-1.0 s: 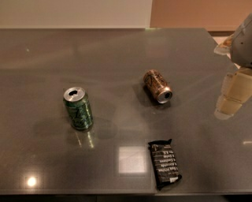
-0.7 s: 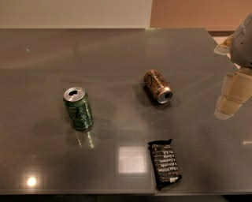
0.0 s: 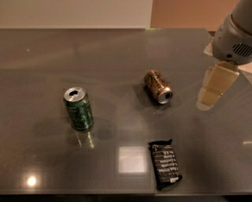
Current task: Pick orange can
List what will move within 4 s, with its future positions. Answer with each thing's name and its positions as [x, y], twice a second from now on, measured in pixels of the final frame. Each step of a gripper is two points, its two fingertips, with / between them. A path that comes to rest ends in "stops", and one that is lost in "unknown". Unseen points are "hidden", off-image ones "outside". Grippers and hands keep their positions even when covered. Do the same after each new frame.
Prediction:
orange can: [158, 86] [158, 86] [158, 86] [158, 86] [158, 86] [158, 86] [159, 86] [161, 82] [165, 73]
robot gripper: [203, 108]/[206, 52] [180, 99]/[199, 55] [161, 91]/[195, 58] [149, 89]/[192, 66] [141, 90]/[186, 71] [146, 92]/[179, 79] [152, 94]/[171, 86] [155, 90]/[173, 81] [159, 81]/[176, 73]

